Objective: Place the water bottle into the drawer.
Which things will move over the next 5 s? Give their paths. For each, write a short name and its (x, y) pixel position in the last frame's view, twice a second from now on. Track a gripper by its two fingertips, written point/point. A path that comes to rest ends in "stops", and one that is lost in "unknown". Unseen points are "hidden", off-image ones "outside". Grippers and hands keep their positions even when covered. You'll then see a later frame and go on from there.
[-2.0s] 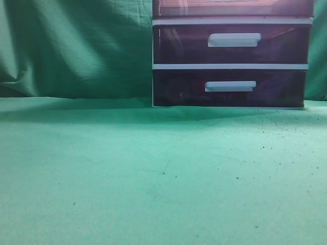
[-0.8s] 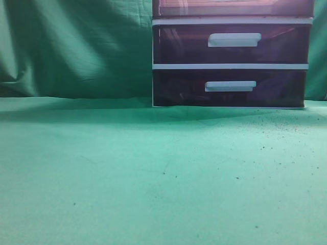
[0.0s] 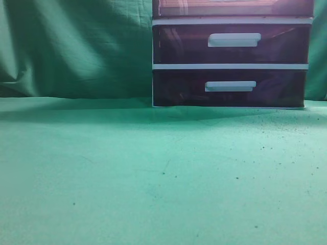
clear plastic water bottle: hidden hidden hidden hidden hidden (1, 38) hidden hidden hidden (15, 6) (10, 8)

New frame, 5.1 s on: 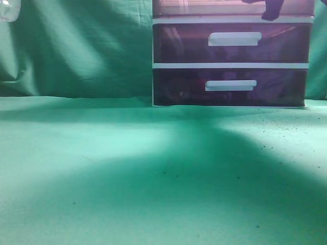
clear plastic water bottle: (9, 8) (10, 7) (11, 6) (11, 6) hidden (166, 3) (173, 4) (183, 4) (205, 4) (228, 4) (240, 5)

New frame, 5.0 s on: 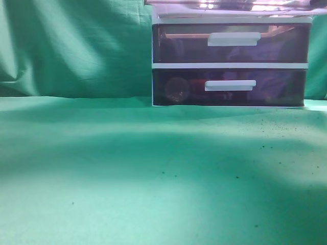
clear plastic water bottle: (240, 5) (232, 5) (228, 7) stops
black robot gripper: outside (287, 10)/(295, 13) (251, 1)/(269, 21) (241, 11)/(264, 27) (253, 2)/(263, 6) outside outside outside outside outside outside

